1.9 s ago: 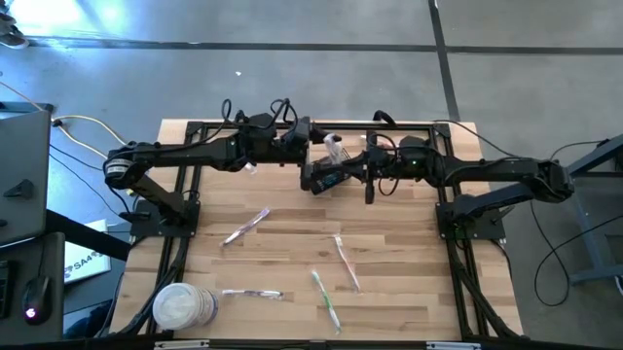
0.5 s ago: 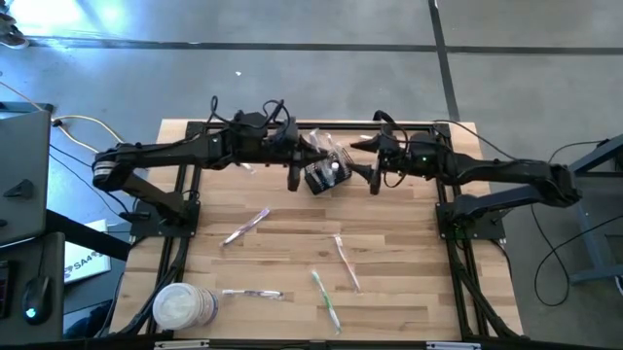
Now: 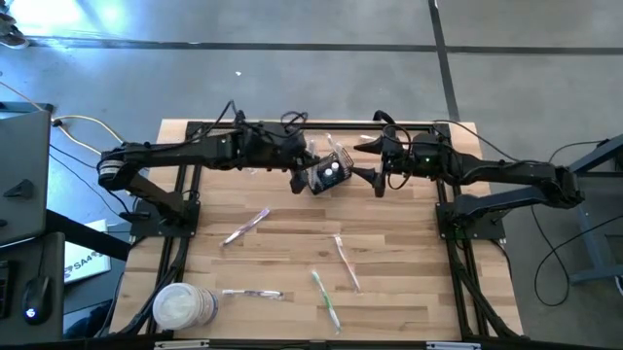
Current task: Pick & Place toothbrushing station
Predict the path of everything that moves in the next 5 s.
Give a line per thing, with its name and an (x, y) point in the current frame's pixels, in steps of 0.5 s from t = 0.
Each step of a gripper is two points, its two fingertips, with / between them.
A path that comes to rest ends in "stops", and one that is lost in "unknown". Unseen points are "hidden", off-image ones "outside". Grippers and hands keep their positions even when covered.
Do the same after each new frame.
robot's left gripper: (320, 159)/(320, 160) (322, 158)/(322, 159) (320, 156)/(320, 157) (322, 158)/(322, 159) (320, 164)/(320, 165) (318, 160)/(318, 162) (319, 167)/(319, 168) (320, 170)/(320, 172) (320, 170)/(321, 172) (318, 166)/(322, 174) (323, 157)/(326, 167)
robot's right gripper: (349, 167)/(354, 148) (350, 183)/(350, 164) stops

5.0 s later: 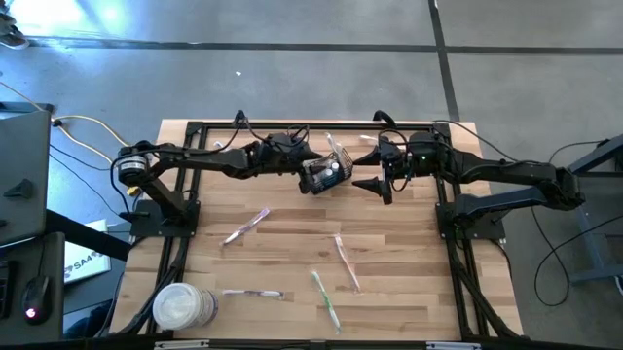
wrapped orange toothbrush: (386, 143) (386, 143) (386, 143) (386, 143) (386, 143) (386, 143) (386, 143) (383, 146) (386, 141) (369, 116) (348, 132)
robot's left gripper: (323, 157)/(326, 167) (307, 137)/(312, 148) (285, 148)/(290, 159) (283, 176)/(284, 185) (282, 177)/(284, 185) (283, 176)/(284, 186) (280, 177)/(281, 188) (280, 177)/(281, 187) (283, 173)/(284, 184) (283, 173)/(284, 183) (284, 181)/(286, 190)
robot's right gripper: (352, 182)/(352, 164) (352, 182)/(352, 164) (360, 191)/(359, 174) (387, 183)/(396, 168) (389, 169)/(401, 158) (379, 147)/(391, 137) (377, 150)/(388, 140) (382, 156)/(389, 150) (389, 148)/(389, 148) (368, 124)/(369, 123) (345, 137)/(345, 136)

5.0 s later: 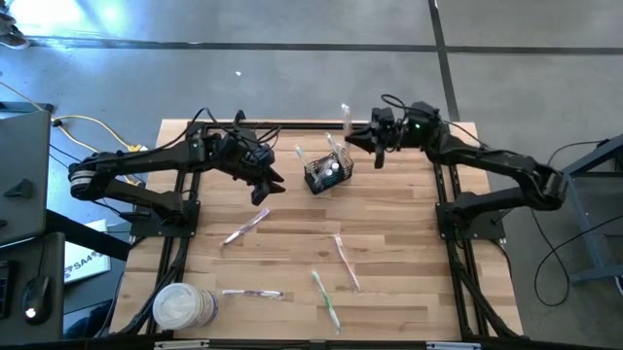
wrapped orange toothbrush: (348, 132) (359, 141) (355, 151) (349, 155) (344, 159) (344, 162) (329, 161) (303, 148) (302, 147) (309, 151) (311, 153)
robot's left gripper: (284, 181)/(286, 190) (292, 177)/(293, 187) (313, 138)/(315, 151) (338, 139)/(340, 150) (348, 141)/(350, 152) (348, 150)/(349, 152) (336, 150)/(336, 150) (302, 136)/(302, 137) (308, 134)/(308, 135) (311, 139)/(311, 139) (313, 140)/(314, 140)
robot's right gripper: (345, 137)/(345, 136) (356, 144)/(356, 143) (352, 156)/(352, 156) (342, 161)/(342, 161) (341, 164)/(341, 163) (341, 168)/(340, 165) (351, 177)/(346, 166) (355, 181)/(348, 167) (353, 179)/(347, 164) stops

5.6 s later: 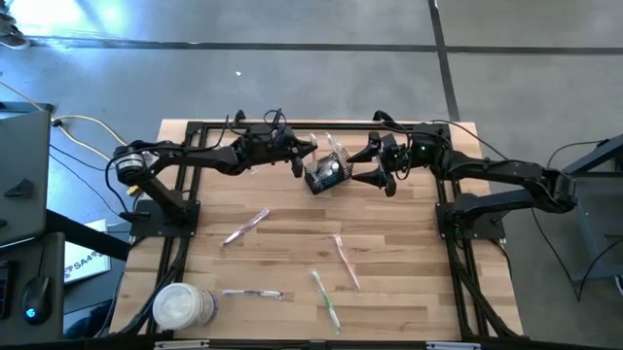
robot's left gripper: (317, 145)/(318, 146) (319, 151)/(319, 151) (313, 154)/(314, 155) (315, 156)/(315, 157) (314, 157)/(315, 159) (314, 159)/(315, 160) (313, 156)/(316, 163) (314, 157)/(316, 164) (314, 149)/(316, 158) (308, 135)/(311, 145) (289, 130)/(291, 136)

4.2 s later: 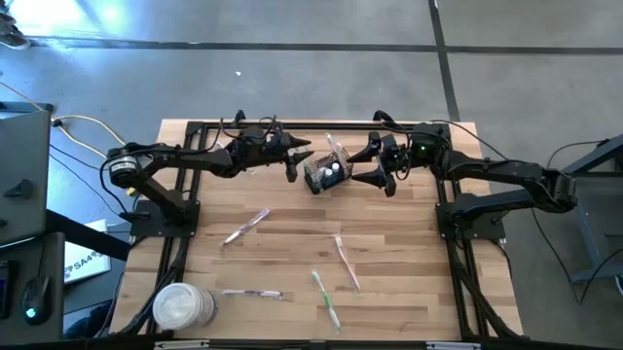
wrapped purple toothbrush: (246, 227) (246, 227) (246, 227) (246, 227) (246, 227) (246, 227) (245, 225) (249, 226) (256, 229) (263, 230) (263, 226)
robot's left gripper: (312, 143)/(315, 152) (300, 128)/(303, 137) (290, 132)/(291, 136) (278, 170)/(278, 179) (248, 210)/(251, 219) (250, 217)/(253, 226) (251, 225)/(255, 233) (253, 225)/(255, 229) (259, 234)/(259, 235) (265, 228)/(265, 228) (265, 224)/(265, 224)
robot's right gripper: (351, 176)/(347, 161) (351, 176)/(347, 161) (353, 179)/(347, 165) (362, 198)/(352, 187) (364, 209)/(352, 198) stops

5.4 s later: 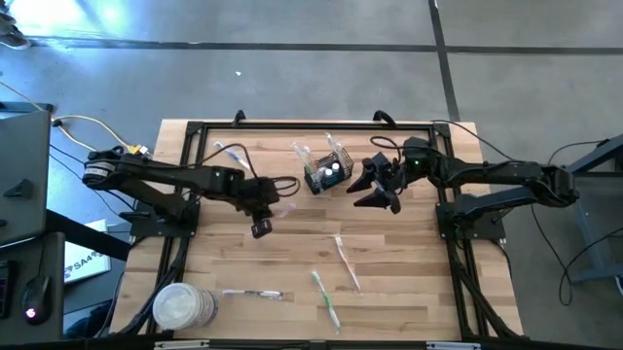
wrapped purple toothbrush: (274, 220) (291, 229) (291, 229) (291, 229) (291, 229) (291, 229) (291, 229) (287, 230) (280, 231) (300, 210) (337, 177)
robot's left gripper: (271, 216)/(271, 216) (285, 202)/(285, 202) (285, 208)/(285, 211) (277, 203)/(279, 217) (280, 208)/(283, 222) (286, 219)/(287, 232) (286, 224)/(286, 237) (283, 231)/(284, 234) (275, 232)/(275, 232) (292, 212)/(292, 212) (324, 180)/(324, 181)
robot's right gripper: (354, 204)/(347, 192) (347, 200)/(343, 186) (347, 201)/(343, 187) (348, 203)/(345, 190) (349, 205)/(346, 193) (349, 205)/(346, 193) (349, 206)/(346, 193) (348, 203)/(346, 191) (349, 204)/(346, 192) (352, 210)/(347, 199) (356, 190)/(346, 176)

